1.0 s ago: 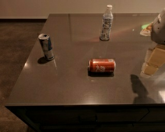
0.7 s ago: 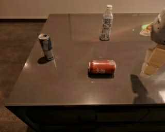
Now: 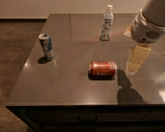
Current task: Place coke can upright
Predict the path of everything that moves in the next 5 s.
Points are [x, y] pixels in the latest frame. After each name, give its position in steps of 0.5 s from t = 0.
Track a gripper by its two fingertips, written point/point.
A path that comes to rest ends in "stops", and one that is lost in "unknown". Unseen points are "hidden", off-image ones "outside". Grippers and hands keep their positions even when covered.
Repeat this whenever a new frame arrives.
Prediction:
red coke can: [103, 69] [103, 68] [102, 68] [102, 68] [102, 68] [103, 64] [102, 57] [101, 50] [97, 46] stops
robot gripper: [130, 73]/[125, 35] [118, 76]/[115, 39] [106, 78]/[104, 44] [97, 79]/[97, 48] [95, 78]/[95, 51] [95, 72]/[96, 60] [94, 63]/[95, 52] [92, 54]/[93, 43] [88, 48]/[89, 39] [89, 46]/[90, 38] [90, 46]/[91, 38]

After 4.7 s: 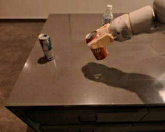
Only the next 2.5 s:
red coke can: [97, 46] [97, 48] [97, 50] [97, 51] [97, 52] [97, 53]
robot gripper: [89, 45]/[90, 37] [90, 47]/[91, 39] [91, 48]/[92, 40] [92, 50]/[93, 42] [93, 51]/[93, 43] [93, 52]/[94, 44]

